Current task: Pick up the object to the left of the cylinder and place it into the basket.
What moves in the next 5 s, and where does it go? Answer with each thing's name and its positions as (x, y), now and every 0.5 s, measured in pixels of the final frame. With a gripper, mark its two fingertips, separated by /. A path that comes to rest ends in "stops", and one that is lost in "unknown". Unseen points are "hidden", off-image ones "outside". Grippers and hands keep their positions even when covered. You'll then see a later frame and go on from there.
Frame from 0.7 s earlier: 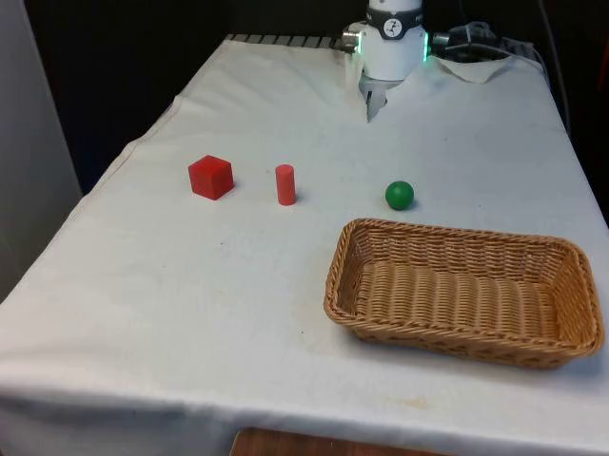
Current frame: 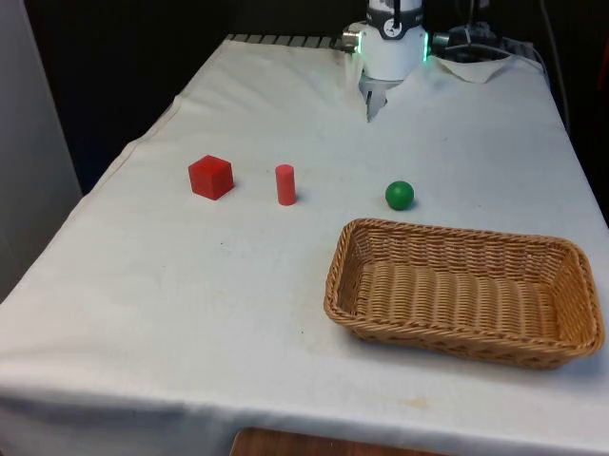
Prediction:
black robot gripper: (397, 28)/(470, 25) (404, 50)/(476, 48) (411, 72)/(482, 72) (415, 96)/(483, 96) (403, 122)/(469, 125) (392, 148)/(456, 154) (382, 171)/(443, 179) (382, 178)/(438, 186) (381, 186)/(432, 194) (383, 193)/(425, 200) (387, 192)/(421, 197)

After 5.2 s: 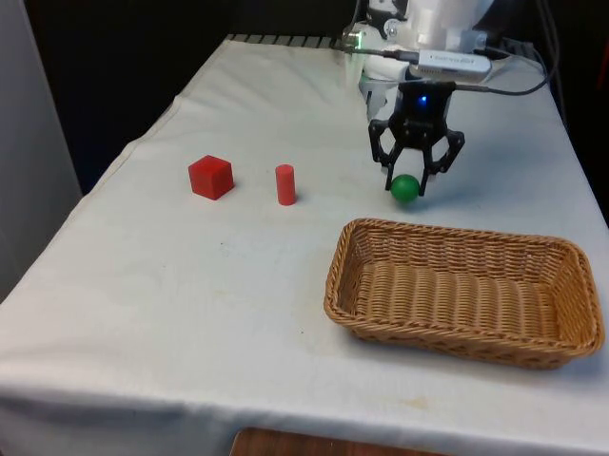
green ball: (404, 188) (402, 182) (397, 182) (407, 189) (422, 198) (435, 213) (448, 254) (445, 287) (431, 283) (447, 275) (461, 269)
black robot gripper: (387, 189)/(422, 195) (384, 183)/(420, 190) (378, 183)/(416, 191) (387, 190)/(427, 198) (399, 198)/(443, 207) (411, 213)/(457, 223) (425, 255)/(470, 265) (423, 285)/(466, 297) (409, 284)/(485, 305) (408, 271)/(486, 292) (406, 254)/(488, 274)

